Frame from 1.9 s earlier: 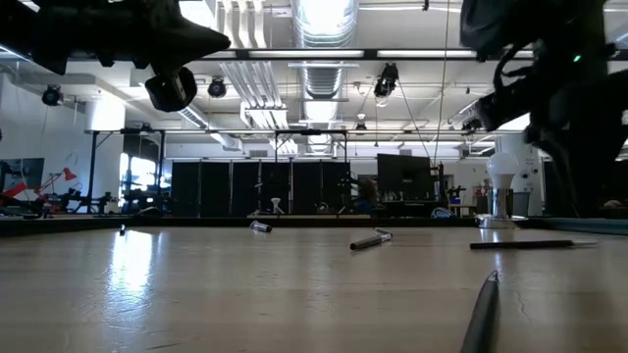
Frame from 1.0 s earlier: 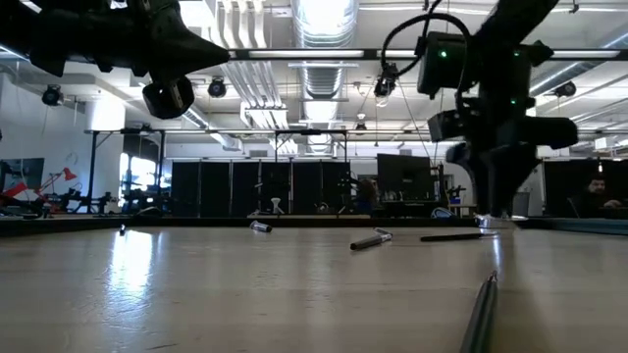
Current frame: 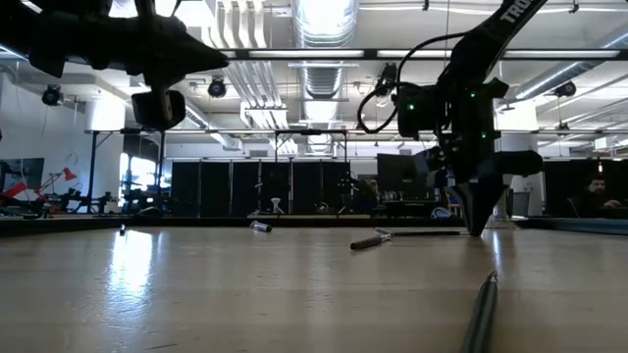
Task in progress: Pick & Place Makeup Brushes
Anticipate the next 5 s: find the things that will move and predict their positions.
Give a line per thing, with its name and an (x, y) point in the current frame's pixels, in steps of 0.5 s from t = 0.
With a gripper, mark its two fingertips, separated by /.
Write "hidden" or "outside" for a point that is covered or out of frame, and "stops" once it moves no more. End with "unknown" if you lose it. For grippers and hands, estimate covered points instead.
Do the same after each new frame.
thin black makeup brush: (429, 233) (385, 133) hidden hidden hidden hidden hidden hidden hidden hidden hidden
robot's left gripper: (225, 61)/(225, 59) (215, 68)/(219, 41) (222, 43)/(230, 15) (264, 38)/(272, 8) (280, 37)/(286, 10) (285, 17)/(286, 15) (261, 18)/(261, 16) outside outside outside outside
robot's right gripper: (473, 234)/(473, 233) (436, 156)/(436, 156) (350, 65)/(350, 65) (302, 33)/(302, 33) (297, 22)/(297, 22) (293, 16)/(293, 16) outside outside outside outside outside

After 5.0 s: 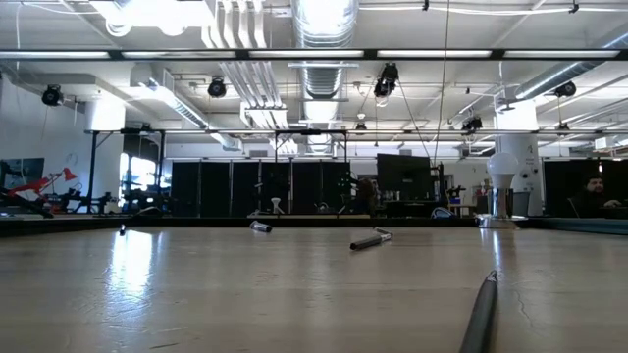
slim dark makeup brush: (383, 231) (383, 231) (383, 231) (383, 231) (383, 231) (386, 231) (382, 212) (337, 118) (301, 42) hidden hidden
robot's left gripper: outside outside outside (255, 65)/(255, 65) (234, 88)/(234, 88) (225, 89)/(225, 89) (225, 92)/(225, 92) (232, 80)/(233, 74) (248, 15)/outside outside outside
robot's right gripper: outside outside (347, 30)/(347, 30) (395, 96)/(395, 96) (387, 187)/(390, 188) (372, 225)/(383, 228) (374, 225)/(374, 225) (339, 139)/(339, 139) (288, 3)/(288, 3) outside outside

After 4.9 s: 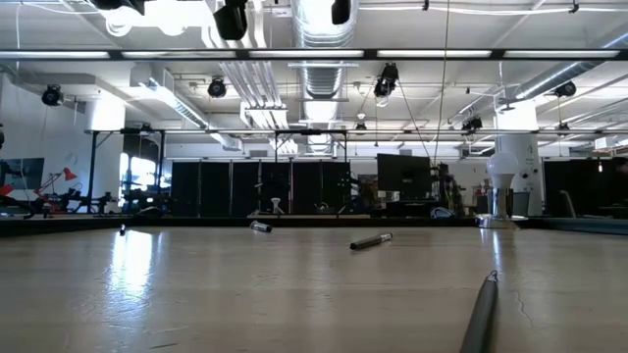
robot's left gripper: outside outside outside outside outside outside outside (166, 26)/(167, 23) (155, 162)/(155, 162) (120, 202)/(133, 202) (118, 222)/(133, 222)
robot's right gripper: outside outside outside outside outside outside outside (354, 10)/(354, 10) (358, 33)/(358, 33) stops

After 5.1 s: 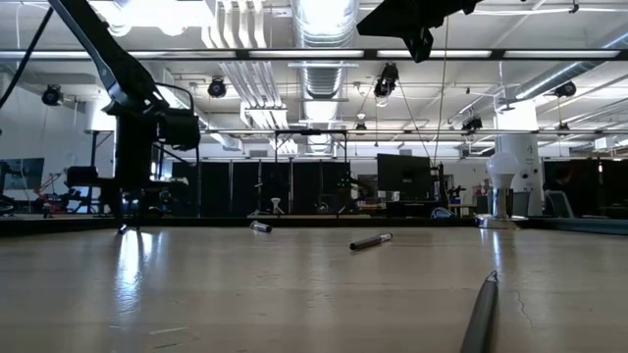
black-handled makeup brush: (124, 229) (130, 223) (136, 182) (130, 99) (109, 50) hidden hidden hidden hidden hidden hidden
robot's left gripper: (119, 224)/(133, 224) (131, 223)/(132, 223) (144, 182)/(145, 182) (163, 91)/(163, 91) outside outside outside outside outside (174, 18)/(174, 18) (167, 70)/(167, 69)
robot's right gripper: (359, 30)/(359, 31) (359, 30)/(359, 31) (358, 30)/(358, 30) (352, 13)/(352, 13) (351, 4)/(351, 4) outside outside outside (379, 86)/(379, 86) (379, 194)/(390, 200) (374, 237)/(394, 240)

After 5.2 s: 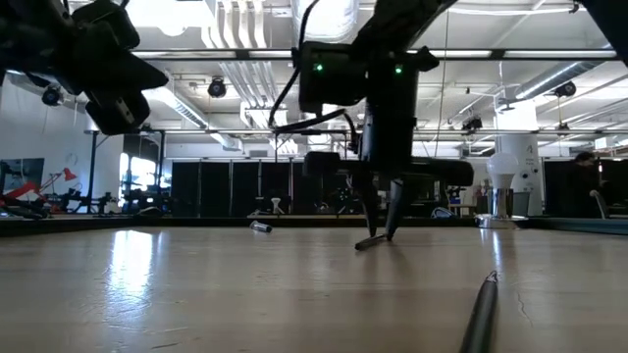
grey makeup brush with silver ferrule: (373, 241) (339, 195) (249, 14) hidden hidden hidden hidden hidden hidden hidden hidden
robot's left gripper: (163, 76)/(163, 76) (167, 58)/(165, 53) (196, 2)/outside outside outside outside outside outside outside outside (204, 81)/(204, 81)
robot's right gripper: (373, 239)/(384, 240) (330, 189)/(331, 189) (256, 7)/(256, 8) outside outside outside outside outside outside outside (341, 46)/(341, 46)

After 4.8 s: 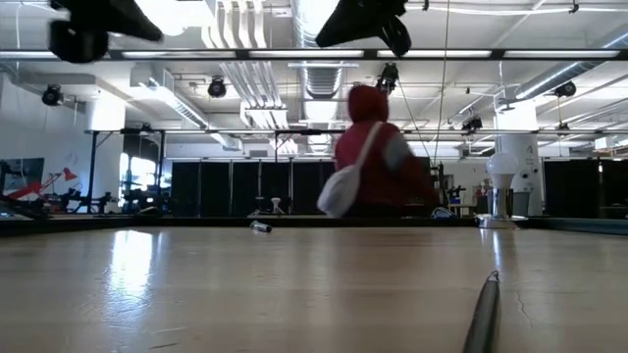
thick makeup brush: (261, 227) (261, 227) (261, 227) (261, 227) (258, 225) (243, 215) (222, 126) (88, 8) hidden hidden hidden
robot's left gripper: (159, 33)/(159, 33) (241, 137)/(241, 137) (255, 198)/(260, 196) (245, 216)/(259, 214) (241, 227)/(252, 227) (247, 210)/(247, 210) (240, 117)/(240, 117) outside outside outside outside
robot's right gripper: (319, 43)/(319, 43) (377, 43)/(377, 44) (405, 44)/(405, 44) (409, 42)/(409, 42) (409, 43)/(409, 43) (409, 43)/(409, 43) (409, 43)/(409, 43) (400, 22)/(400, 22) (400, 16)/(400, 16) stops

